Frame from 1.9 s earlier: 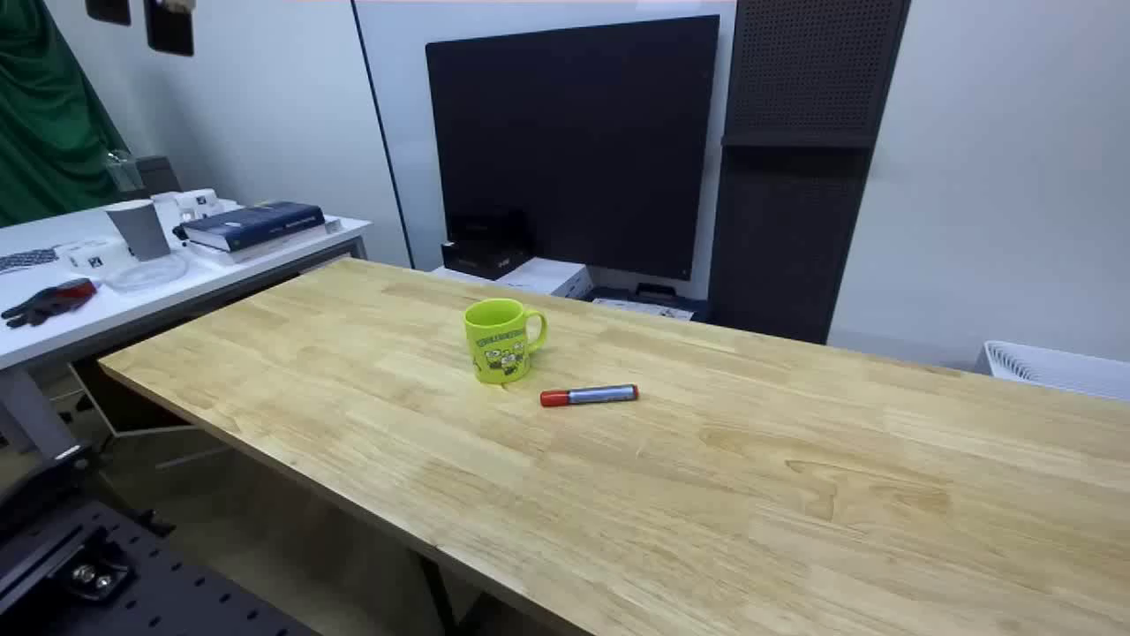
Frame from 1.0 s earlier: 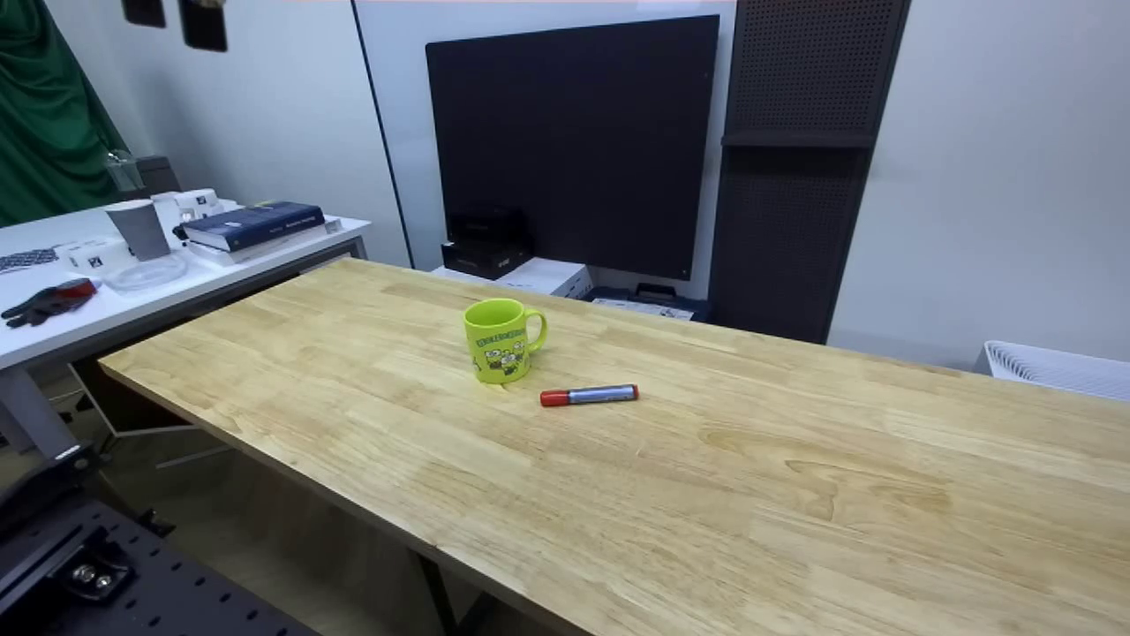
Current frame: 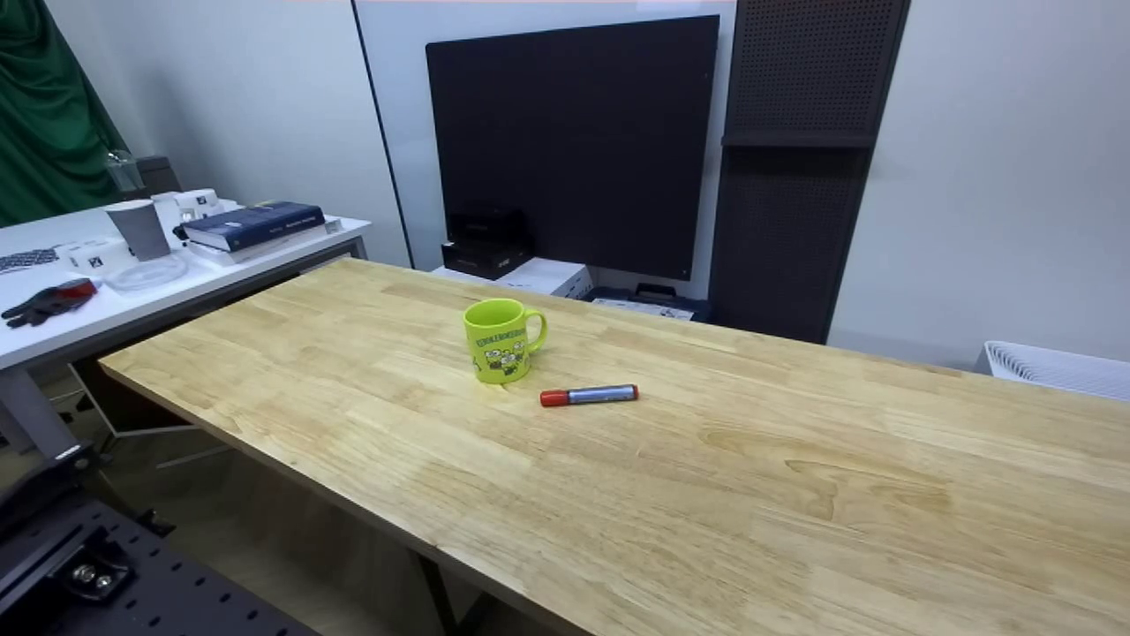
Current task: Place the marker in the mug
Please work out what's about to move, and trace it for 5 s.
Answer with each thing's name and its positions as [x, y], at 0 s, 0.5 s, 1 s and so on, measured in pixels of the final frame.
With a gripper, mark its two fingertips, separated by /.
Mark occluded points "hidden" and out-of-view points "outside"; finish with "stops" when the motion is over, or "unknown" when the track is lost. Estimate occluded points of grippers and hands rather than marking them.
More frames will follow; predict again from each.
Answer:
gripper: outside outside/[637, 13] [754, 114]/[685, 112] [755, 130]/[687, 125] [718, 206]/[664, 189] [652, 267]/[621, 240] [639, 284]/[610, 257] [620, 312]/[593, 284] [588, 349]/[569, 314] [579, 357]/[561, 321] [584, 374]/[569, 336]

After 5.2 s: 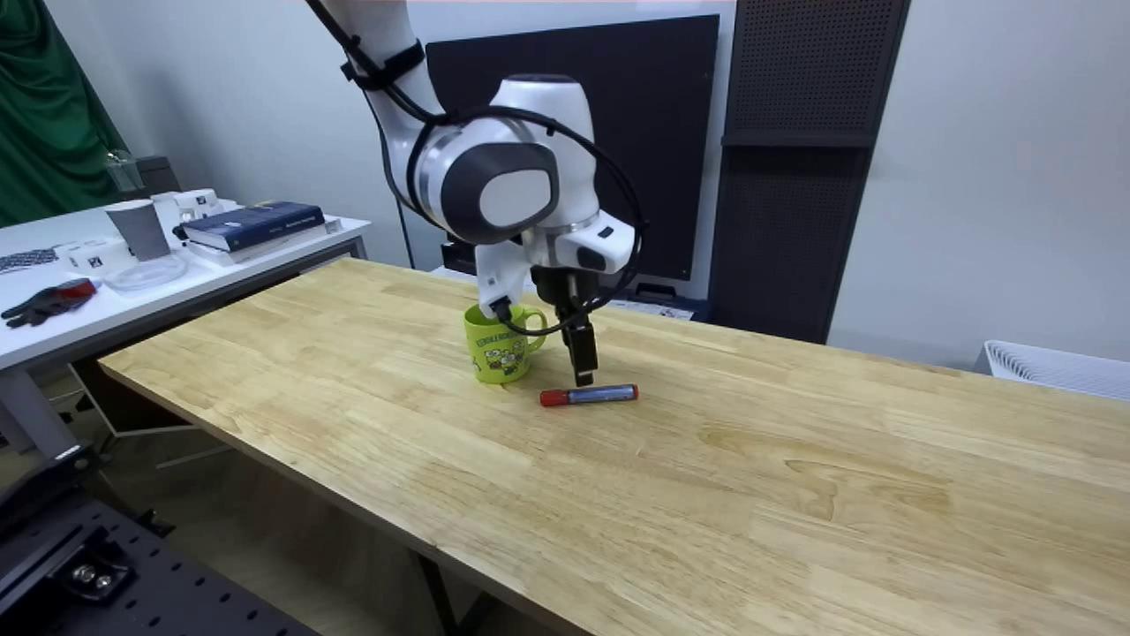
red-capped marker: [590, 396] [590, 396] [590, 396] [590, 396] [590, 396] [590, 404] [588, 399] [572, 340] [555, 271] [548, 248] [538, 257]
gripper: [585, 383]/[572, 343] [570, 406]/[564, 362] [573, 417]/[572, 369] [594, 425]/[592, 374] [598, 416]/[596, 383] [601, 413]/[601, 401] [600, 408]/[599, 397] [587, 352]/[583, 343] [567, 264]/[562, 258] [560, 242]/[554, 238] [553, 255]/[547, 251]

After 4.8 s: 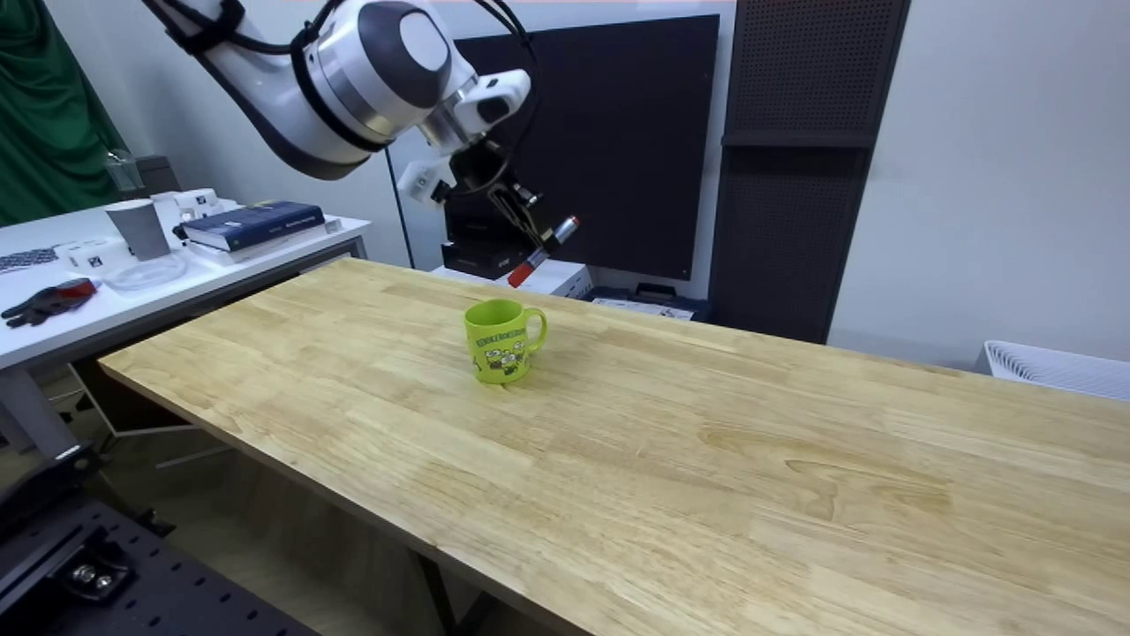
red-capped marker: [544, 251] [528, 267] [512, 282] [523, 314] stops
gripper: [554, 248]/[547, 245] [545, 267]/[539, 263] [521, 281]/[515, 276] [523, 285]/[507, 274] [518, 285]/[491, 266] [517, 272]/[491, 249] [516, 222]/[496, 192] [512, 227]/[497, 192] [582, 249]/[569, 219] [614, 280]/[605, 258] [600, 287]/[591, 267]

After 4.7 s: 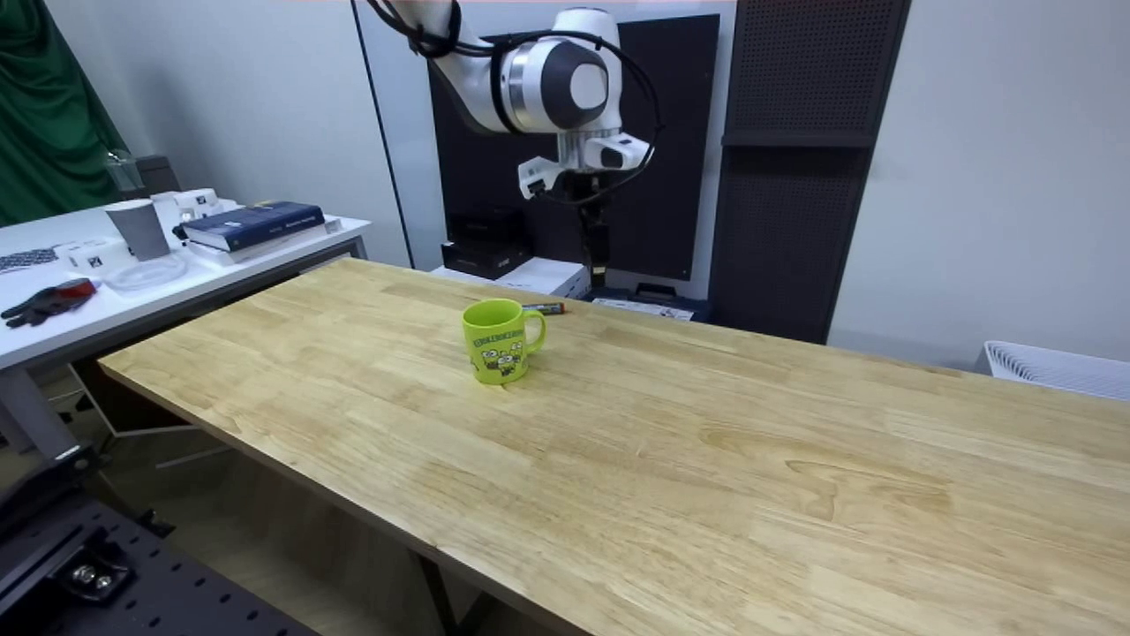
gripper: [599, 287]/[591, 266] [600, 291]/[590, 271] [591, 300]/[575, 287] [568, 295]/[549, 283] [566, 292]/[549, 278] [537, 291]/[529, 271] [524, 274]/[522, 251] [523, 263]/[521, 242] [523, 263]/[521, 242] [524, 270]/[522, 249] [533, 302]/[533, 283]

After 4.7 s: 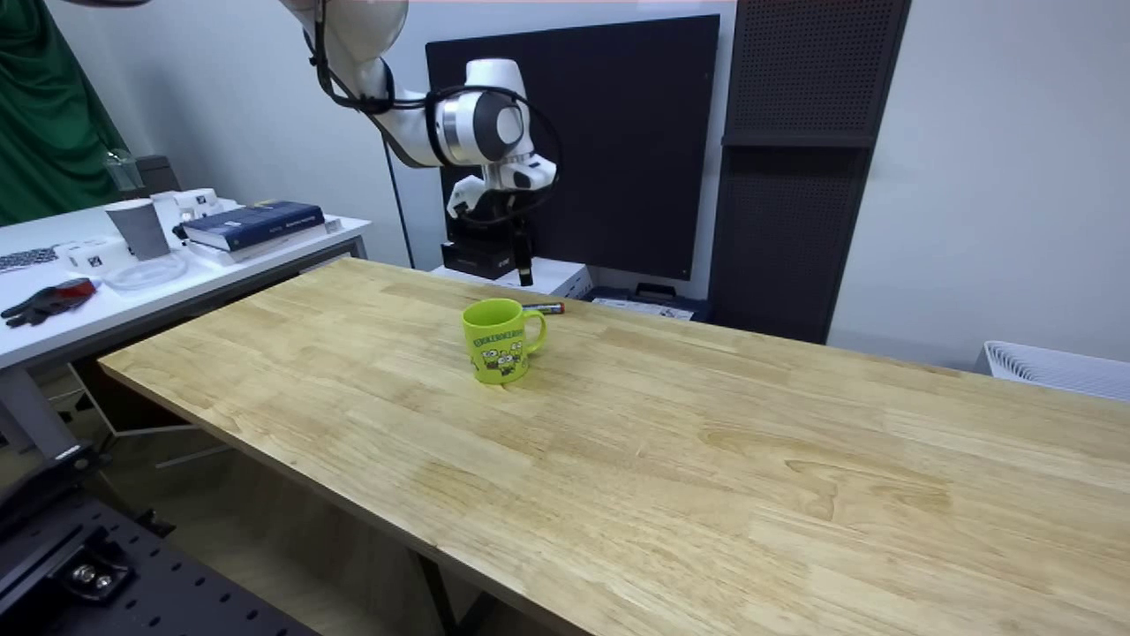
red-capped marker: [530, 309] [530, 307] [531, 304] [532, 301] [537, 284] [536, 257] [530, 223] [504, 235] [486, 266] [493, 275] [523, 271]
gripper: [528, 284]/[526, 264] [535, 311]/[535, 293] [534, 313]/[534, 302] [537, 308]/[537, 304] [544, 295]/[544, 289] [543, 265]/[542, 260] [544, 228]/[543, 224] [506, 230]/[506, 226] [496, 278]/[496, 272] [501, 284]/[501, 278] [543, 276]/[542, 268]

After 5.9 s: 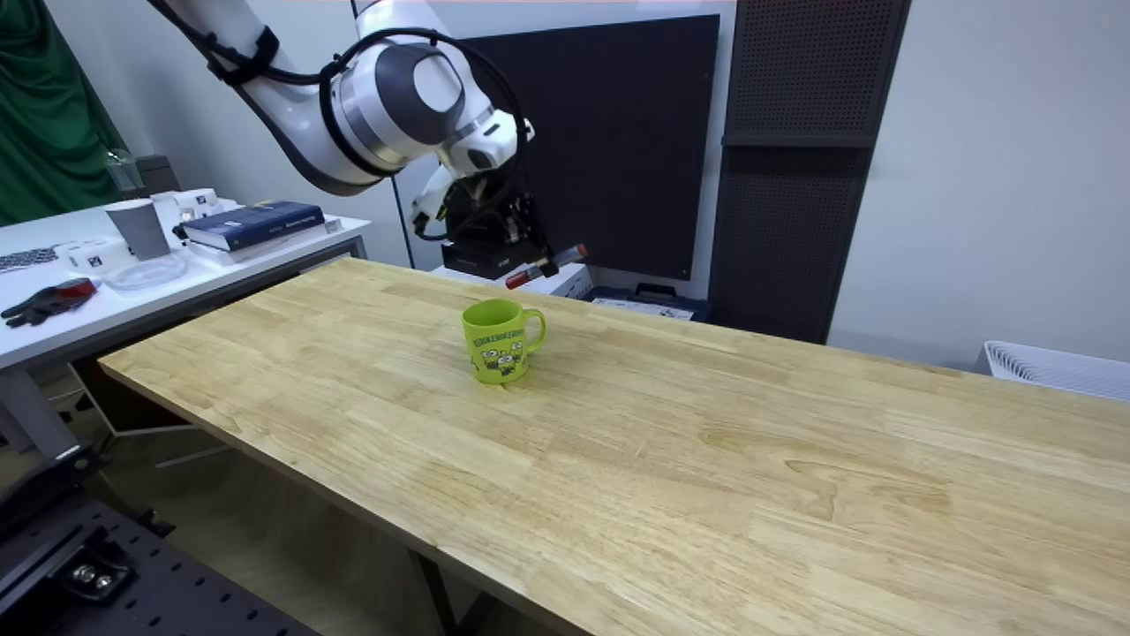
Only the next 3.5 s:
red-capped marker: [546, 267] [546, 270] [546, 263] [524, 271] [516, 280] [518, 287] [512, 306] [503, 322]
gripper: [552, 272]/[552, 265] [552, 276]/[552, 269] [552, 269]/[551, 262] [527, 279]/[527, 270] [520, 284]/[520, 276] [525, 291]/[525, 283] [525, 296]/[525, 288] [522, 294]/[520, 270]

